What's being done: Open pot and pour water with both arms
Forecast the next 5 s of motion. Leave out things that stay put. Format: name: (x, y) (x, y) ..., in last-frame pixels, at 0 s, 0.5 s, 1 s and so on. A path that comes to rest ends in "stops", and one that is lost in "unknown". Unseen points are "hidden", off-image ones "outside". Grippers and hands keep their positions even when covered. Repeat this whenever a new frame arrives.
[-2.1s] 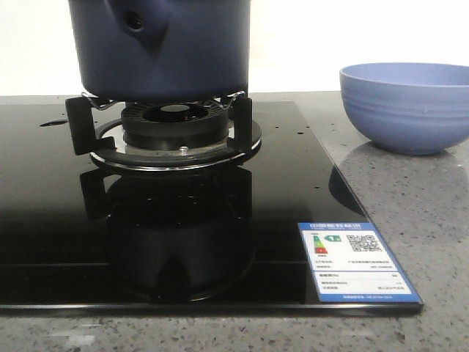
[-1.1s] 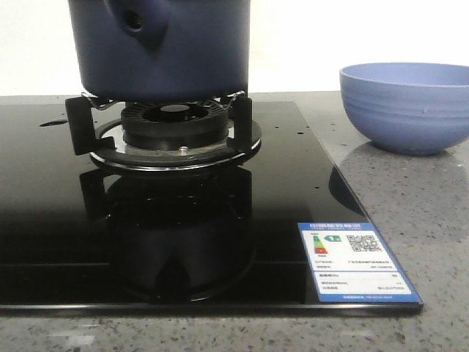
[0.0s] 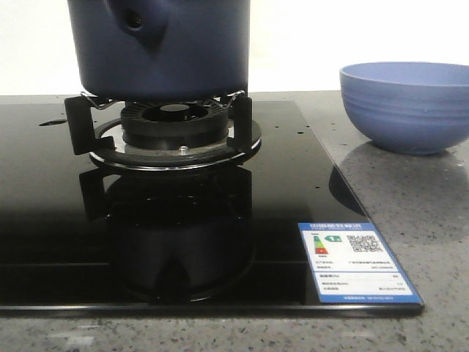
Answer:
light blue bowl: (409, 106) (409, 106) (409, 106) (409, 106) (409, 106) (409, 106) (409, 106) (409, 106) (409, 106) (409, 106) (406, 89)

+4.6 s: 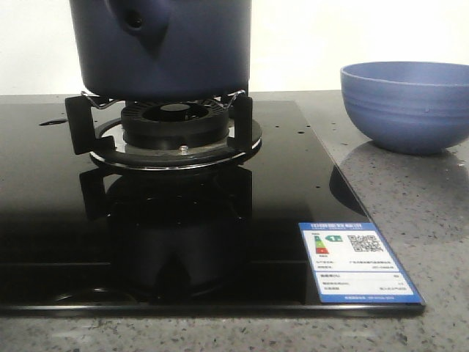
light blue bowl: (409, 106) (405, 84) (401, 62) (399, 48) hidden hidden hidden hidden hidden hidden hidden

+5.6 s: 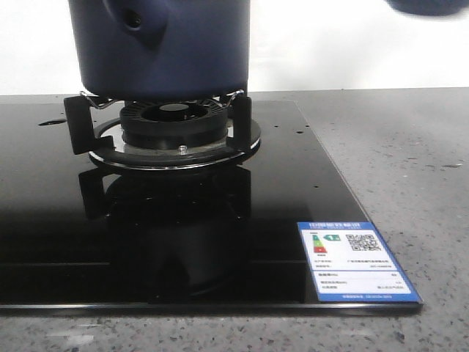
light blue bowl: (428, 4) (441, 89) (440, 100) (440, 105) (440, 106) (440, 109) stops

